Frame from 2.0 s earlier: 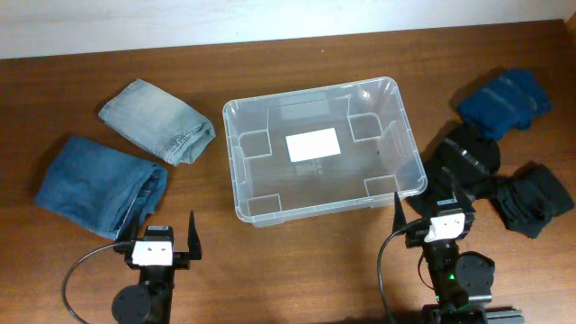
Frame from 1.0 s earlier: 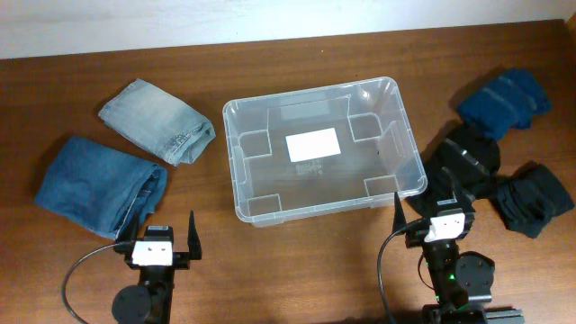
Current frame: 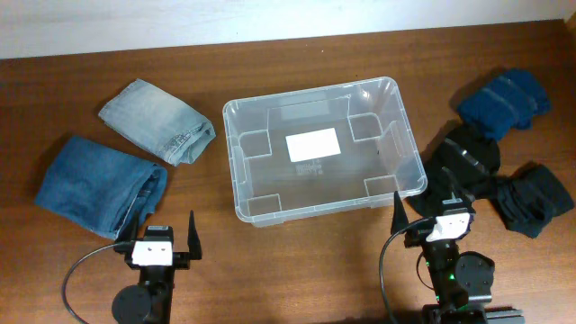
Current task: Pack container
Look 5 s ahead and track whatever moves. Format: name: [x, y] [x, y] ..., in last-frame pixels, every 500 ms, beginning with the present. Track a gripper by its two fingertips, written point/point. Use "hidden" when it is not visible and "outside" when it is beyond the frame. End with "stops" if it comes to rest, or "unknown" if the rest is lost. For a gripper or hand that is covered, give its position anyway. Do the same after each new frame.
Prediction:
navy taped clothing bundle: [504, 103] [504, 103] [504, 103] [504, 103] [504, 103] [503, 102] [472, 88] [422, 66] [370, 93] [316, 133] [283, 161]
left gripper: [136, 212]/[192, 211] [139, 202]/[190, 202] [138, 166]/[180, 172] [142, 157]/[180, 161] [145, 148]/[179, 151] [147, 144]/[179, 147] [146, 144]/[178, 147] [144, 144]/[177, 147] [140, 145]/[172, 147] [135, 145]/[167, 148] [131, 146]/[164, 148]
right gripper: [396, 191]/[452, 182] [415, 173]/[453, 173] [456, 116]/[450, 143] [476, 112]/[475, 137] [495, 107]/[499, 132] [500, 107]/[508, 126] [470, 100]/[478, 115] [425, 86]/[431, 100] [369, 106]/[374, 121] [310, 135]/[316, 150] [273, 157]/[279, 172]

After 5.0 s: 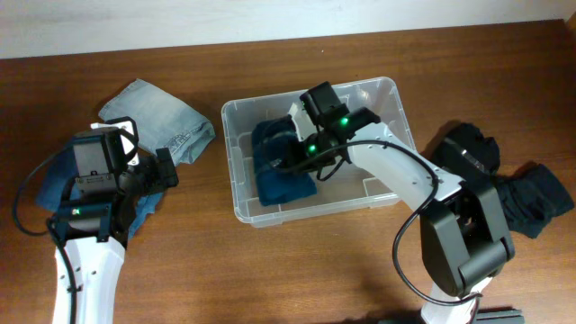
navy taped clothing bundle: [283, 161] [270, 169] stops
large black clothing bundle: [456, 176] [456, 176] [456, 176] [456, 176] [453, 170] [456, 140] [460, 104] [365, 133] [340, 152] stops
right gripper: [273, 157]/[279, 172] [258, 153]/[265, 179] [392, 76]/[394, 108] [462, 148]/[467, 180] [457, 157]/[462, 176] [456, 138]/[460, 155] [457, 113]/[459, 131] [365, 130]/[368, 146] [332, 135]/[336, 152] [415, 150]/[422, 170] [521, 169]/[532, 193]

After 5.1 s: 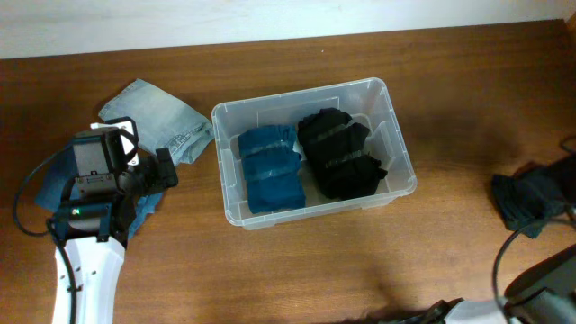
small black clothing bundle: [532, 200] [530, 200] [510, 176] [449, 87] [353, 136] [314, 157] [315, 160] [316, 162] stops
right gripper: [543, 173]/[553, 198] [526, 183]/[533, 205] [518, 180]/[524, 193] [452, 106]/[454, 124] [351, 137]/[357, 152] [313, 137]/[323, 155] [309, 132]/[322, 155] [292, 149]/[305, 172] [290, 142]/[304, 161] [297, 134]/[309, 155] [364, 85]/[370, 119]

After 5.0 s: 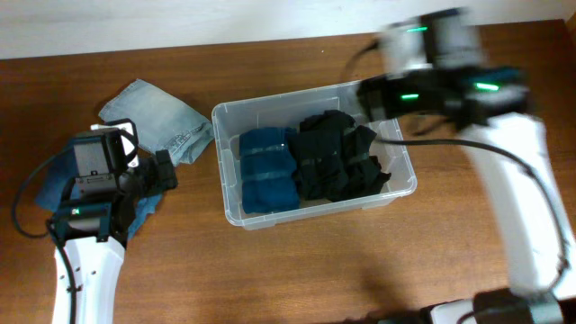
folded dark blue jeans: [102, 187] [102, 187] [103, 187] [110, 184] [117, 146] [210, 103] [309, 106] [343, 132] [355, 148] [352, 151] [350, 151]
left gripper: [131, 148]/[163, 150] [91, 182]/[95, 197] [85, 193]/[75, 217] [103, 190]/[91, 209] [109, 153]/[98, 168] [204, 107]/[192, 124] [306, 108]/[294, 124] [342, 131]/[333, 144] [349, 137]/[343, 152] [330, 125]/[325, 146] [315, 114]/[307, 141]
right gripper: [358, 85]/[365, 119] [446, 85]/[439, 115] [482, 84]/[469, 112] stops

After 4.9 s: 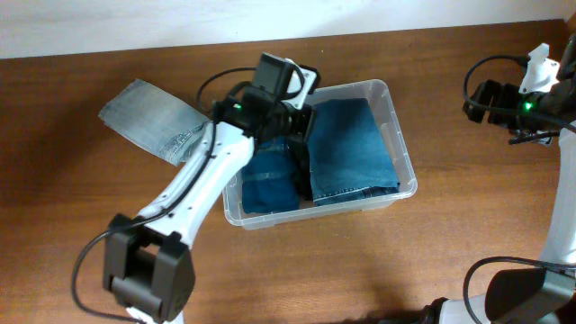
folded light blue jeans: [157, 121] [157, 121] [157, 121] [157, 121] [163, 119] [168, 116] [168, 110] [168, 110] [147, 95] [280, 113] [308, 131]
left gripper: [314, 112]/[307, 139] [320, 133]/[311, 157] [194, 65]/[199, 99] [165, 107]/[148, 140] [163, 120]/[139, 151] [169, 122]/[149, 146] [164, 122]/[151, 136] [163, 124]/[153, 133] [141, 93]/[130, 104] [272, 119]/[258, 133] [308, 136]/[295, 148]

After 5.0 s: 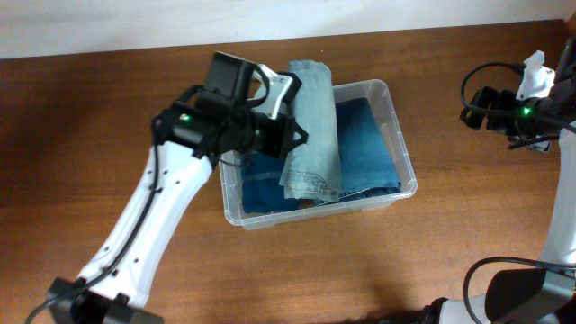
clear plastic bin: [314, 153] [314, 153] [314, 153] [314, 153] [314, 153] [335, 165] stops
navy taped clothing bundle: [270, 169] [270, 169] [270, 169] [270, 169] [270, 169] [284, 184] stops
folded dark blue jeans: [347, 151] [347, 151] [347, 151] [347, 151] [347, 151] [369, 163] stops
folded light blue jeans: [308, 131] [301, 142] [282, 151] [278, 153] [280, 156] [300, 171] stops
left gripper: [308, 136]/[295, 148] [298, 140]/[289, 154] [285, 133]/[277, 163] [277, 112]/[270, 147] [306, 128]/[299, 155] [330, 147]/[324, 169] [247, 90]/[246, 124] [176, 87]/[183, 122] [170, 146]/[184, 168] [163, 206]/[186, 214] [157, 253]/[187, 250]
right gripper: [475, 91]/[462, 118] [475, 91]/[462, 118] [475, 91]/[462, 118] [475, 91]/[462, 118] [475, 91]/[462, 118] [475, 91]/[462, 118] [435, 85]/[429, 117] [419, 81]/[415, 114] [415, 123]/[423, 143] [410, 165]/[431, 172] [407, 198]/[437, 194]

